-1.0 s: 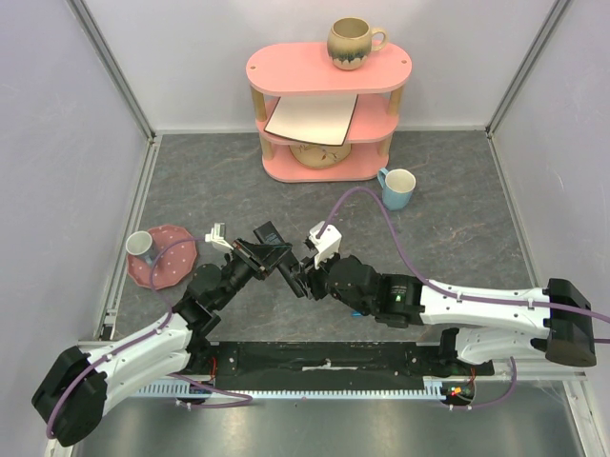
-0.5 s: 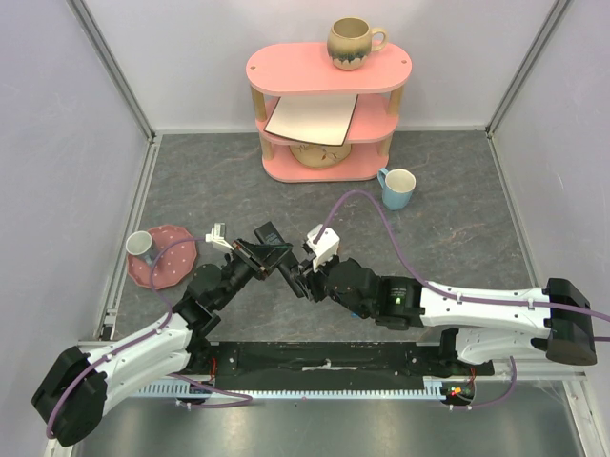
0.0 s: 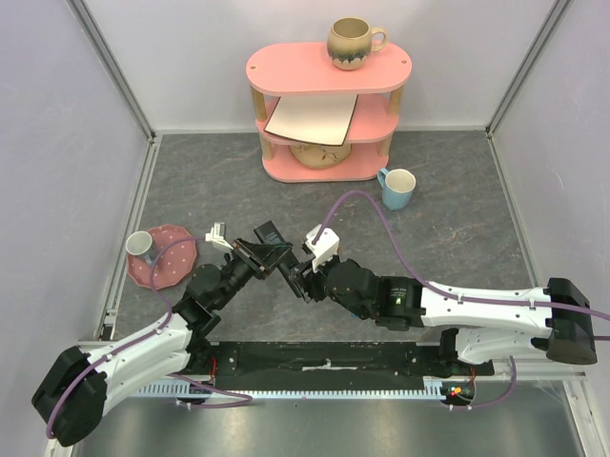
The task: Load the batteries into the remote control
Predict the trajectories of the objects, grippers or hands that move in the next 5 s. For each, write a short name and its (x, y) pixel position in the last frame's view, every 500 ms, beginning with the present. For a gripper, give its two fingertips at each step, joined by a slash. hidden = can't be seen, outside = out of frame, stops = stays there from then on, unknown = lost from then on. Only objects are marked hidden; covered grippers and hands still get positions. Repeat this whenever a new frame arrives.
robot's right gripper: (291, 275)/(304, 263) (286, 275)/(306, 258) (282, 263)/(309, 242) (308, 251)/(330, 243) (294, 261)/(306, 256) (292, 266)/(302, 262) (291, 268)/(301, 264) (292, 271)/(301, 268) (292, 271)/(297, 269) (291, 277)/(295, 275) (290, 277)/(290, 277)

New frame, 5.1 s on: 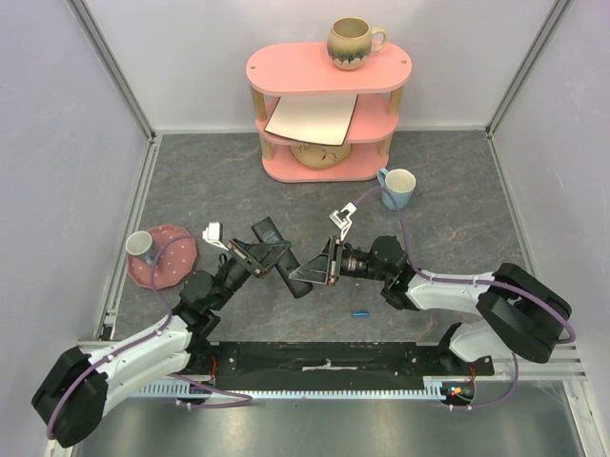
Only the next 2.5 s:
black remote control: (282, 257) (286, 235) hidden (373, 240) (373, 246) (368, 249)
robot's left gripper: (289, 242)/(289, 241) (275, 246)/(275, 239) (264, 256)/(265, 247) (270, 265)/(274, 255) (272, 268)/(277, 259) (267, 272)/(277, 262)
robot's right gripper: (290, 277)/(290, 277) (294, 257)/(297, 255) (384, 233)/(390, 232) (388, 254)/(393, 251) (375, 265)/(389, 256) (354, 247)/(383, 236)

